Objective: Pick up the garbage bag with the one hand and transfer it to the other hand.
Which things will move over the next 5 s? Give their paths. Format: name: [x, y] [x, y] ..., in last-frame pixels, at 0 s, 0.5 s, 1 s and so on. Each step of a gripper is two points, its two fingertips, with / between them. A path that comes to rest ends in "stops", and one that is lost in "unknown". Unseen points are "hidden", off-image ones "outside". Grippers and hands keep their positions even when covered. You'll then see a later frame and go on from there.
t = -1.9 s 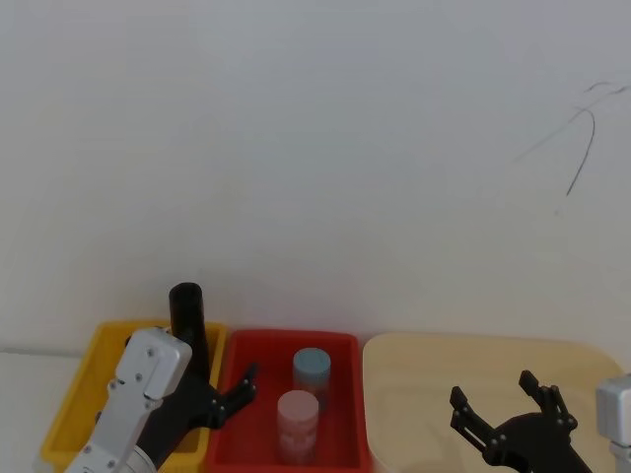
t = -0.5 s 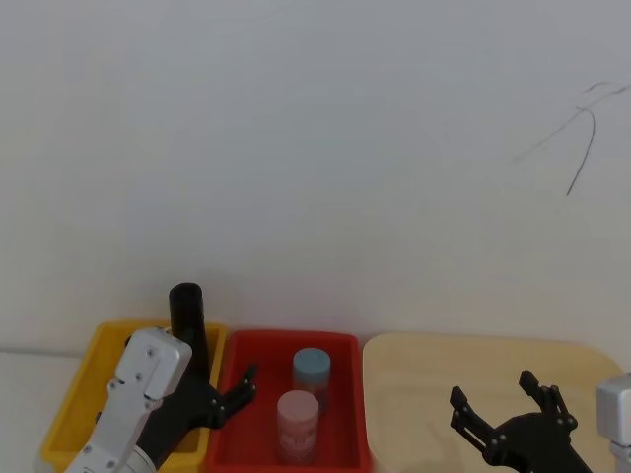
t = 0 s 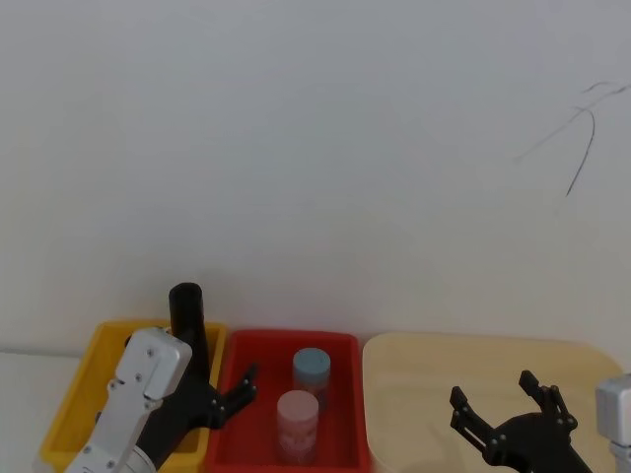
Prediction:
black garbage bag roll with red label: [153, 389] [153, 389] [153, 389] [153, 389] [153, 389] [153, 389] [153, 389] [158, 386] [157, 379] [168, 339] [192, 299]
robot's left gripper: [192, 334]/[253, 368] [172, 344]/[232, 382] [108, 359]/[165, 397] [85, 361]/[140, 396] [94, 362]/[148, 392] [116, 358]/[167, 386] [140, 357]/[189, 383] [159, 360]/[191, 377] [164, 360]/[185, 371] [167, 317]/[187, 325] [203, 274]/[223, 281]

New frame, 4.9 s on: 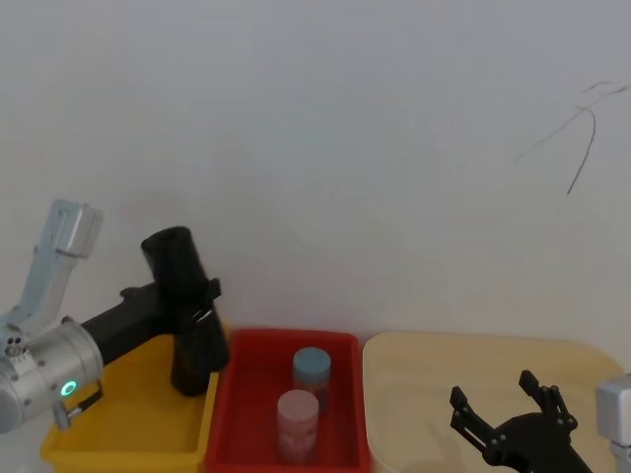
black garbage bag roll with red label: [187, 300] [225, 294] [256, 291] [265, 292] [281, 302] [301, 313] [311, 316] [321, 319] [328, 324] [327, 333] [328, 334]
robot's left gripper: [198, 278]/[218, 284] [246, 268]/[266, 276] [268, 268]/[288, 277] [273, 268]/[293, 278] [292, 276]/[312, 287] [317, 288]/[335, 300] [330, 296]/[348, 308] [343, 297]/[361, 309] [347, 302]/[365, 315] [347, 312]/[365, 327] [346, 315]/[363, 331]
robot's right gripper: [454, 390]/[520, 373] [454, 391]/[520, 373] [443, 391]/[507, 370] [397, 390]/[455, 362] [345, 386]/[397, 353] [314, 383]/[366, 349] [294, 388]/[345, 353] [289, 388]/[339, 353] [289, 385]/[339, 350] [291, 383]/[339, 348] [300, 375]/[330, 354]

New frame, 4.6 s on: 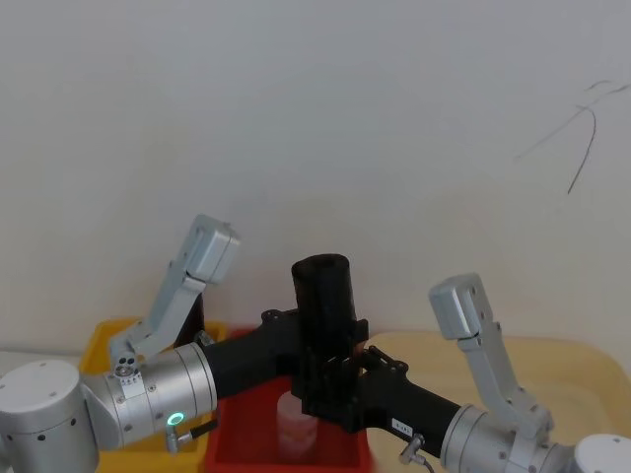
black garbage bag roll with red label: [327, 334] [329, 334] [330, 333] [334, 326] [344, 314] [372, 304] [423, 307] [442, 381] [439, 430] stops
robot's left gripper: [347, 313]/[364, 328] [346, 316]/[363, 331] [342, 313]/[368, 335] [332, 307]/[375, 345] [318, 303]/[359, 340] [289, 289]/[329, 323] [244, 277]/[284, 306] [190, 265]/[233, 288] [166, 263]/[211, 283] [160, 262]/[205, 282] [152, 288]/[199, 306]
robot's right gripper: [292, 381]/[338, 349] [301, 374]/[329, 355] [302, 373]/[329, 355] [309, 361]/[336, 345] [319, 345]/[347, 330] [343, 332]/[371, 320] [397, 323]/[426, 316] [438, 351]/[469, 345] [441, 371]/[493, 360] [443, 376]/[500, 364] [444, 378]/[501, 365]

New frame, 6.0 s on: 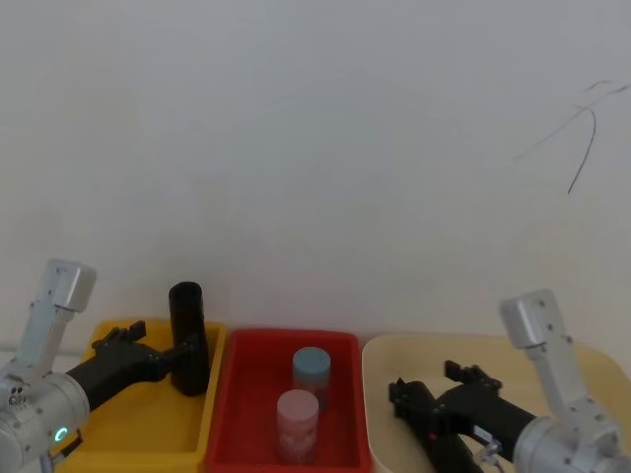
pink lidded jar: [298, 427] [298, 427] [298, 427] [298, 427] [298, 427] [298, 427] [298, 427] [298, 426] [302, 415] [333, 368] [405, 333]
robot's right gripper: [393, 388]/[446, 365] [320, 397]/[369, 363] [299, 399]/[346, 363] [291, 413]/[336, 377] [279, 419]/[322, 382] [274, 424]/[316, 388] [270, 431]/[312, 395] [276, 427]/[304, 403] [277, 421]/[304, 398] [310, 359]/[340, 340] [397, 315]/[431, 302]

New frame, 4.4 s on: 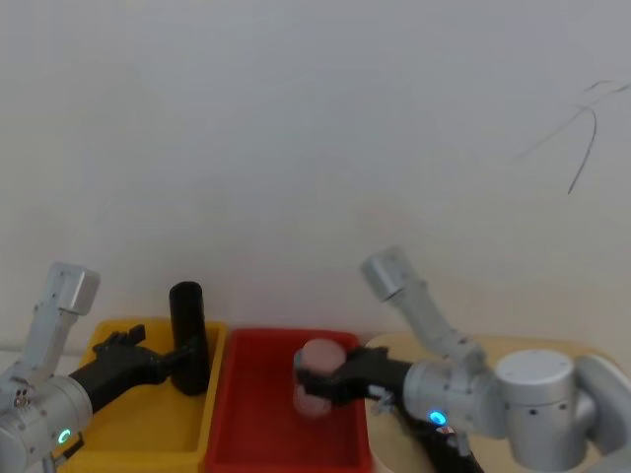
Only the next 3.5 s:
pink lidded jar: [317, 378] [395, 324] [445, 369] [494, 413] [514, 431] stops
robot's left gripper: [144, 329]/[196, 343] [144, 329]/[196, 343] [144, 329]/[196, 343] [144, 329]/[196, 343] [144, 329]/[196, 343] [158, 326]/[208, 342] [199, 309]/[246, 329] [235, 307]/[279, 330]
robot's right gripper: [297, 375]/[327, 355] [377, 318]/[411, 304] [460, 336]/[495, 327] [497, 393]/[533, 387] [496, 415]/[549, 406] [498, 404]/[552, 394] [494, 363]/[553, 349] [448, 342]/[508, 327]

